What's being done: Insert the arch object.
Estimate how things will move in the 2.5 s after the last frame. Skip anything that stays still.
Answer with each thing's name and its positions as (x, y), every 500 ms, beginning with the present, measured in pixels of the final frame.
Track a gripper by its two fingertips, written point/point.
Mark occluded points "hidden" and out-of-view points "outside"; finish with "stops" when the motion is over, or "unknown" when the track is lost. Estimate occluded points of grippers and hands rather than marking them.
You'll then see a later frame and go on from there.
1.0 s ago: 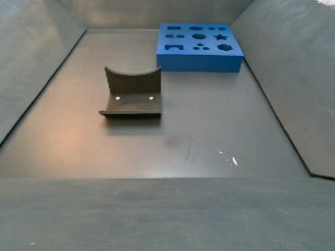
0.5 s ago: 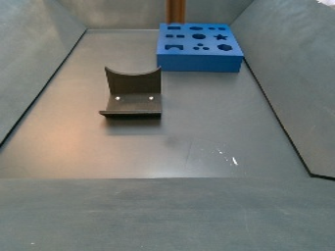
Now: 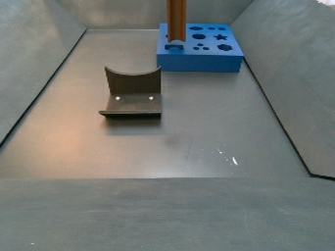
robot gripper: outside outside (161, 7)/(185, 5) (162, 15)/(185, 13) (162, 18)/(185, 16) (163, 19)/(187, 17)

